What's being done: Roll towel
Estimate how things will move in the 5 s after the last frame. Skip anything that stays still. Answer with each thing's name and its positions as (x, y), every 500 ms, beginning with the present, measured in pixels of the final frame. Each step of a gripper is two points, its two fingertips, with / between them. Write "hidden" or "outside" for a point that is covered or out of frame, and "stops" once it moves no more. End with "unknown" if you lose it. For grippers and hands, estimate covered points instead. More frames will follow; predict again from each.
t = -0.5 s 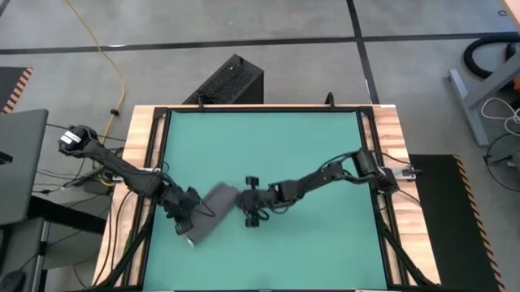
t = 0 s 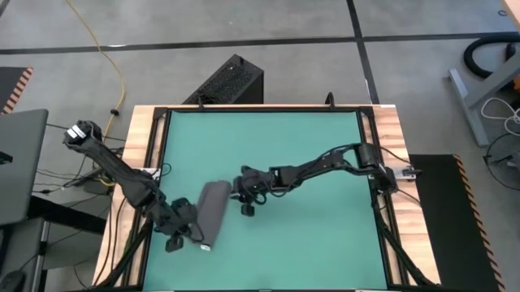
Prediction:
rolled gray towel: (210, 214) (206, 214) (201, 214) (198, 215) (196, 215) (196, 214) (196, 214) (195, 215) (195, 216) (195, 220) (193, 232)
robot's left gripper: (192, 237)/(192, 237) (229, 209)/(229, 209) (215, 198)/(215, 198) (212, 211)/(212, 211) (205, 230)/(205, 230) (206, 197)/(206, 197) (206, 193)/(206, 193) (199, 236)/(199, 236) (194, 245)/(194, 245) (198, 220)/(198, 220) (196, 237)/(196, 237)
robot's right gripper: (230, 197)/(230, 192) (246, 215)/(246, 209) (267, 217)/(267, 211) (276, 218)/(277, 212) (276, 214)/(278, 208) (262, 220)/(262, 214) (260, 217)/(260, 211) stops

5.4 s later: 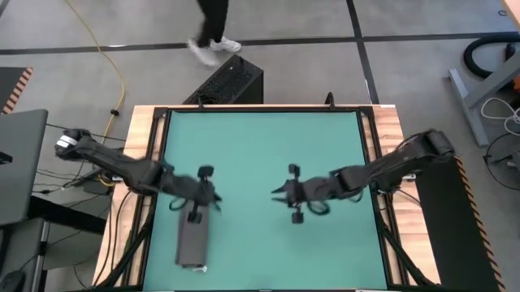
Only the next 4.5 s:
robot's left gripper: (222, 202)/(222, 202) (208, 175)/(208, 175) (201, 172)/(201, 172) (203, 180)/(203, 180) stops
robot's right gripper: (270, 200)/(269, 193) (295, 166)/(295, 162) (305, 154)/(305, 153) (315, 157)/(315, 156) (317, 163)/(317, 162) stops

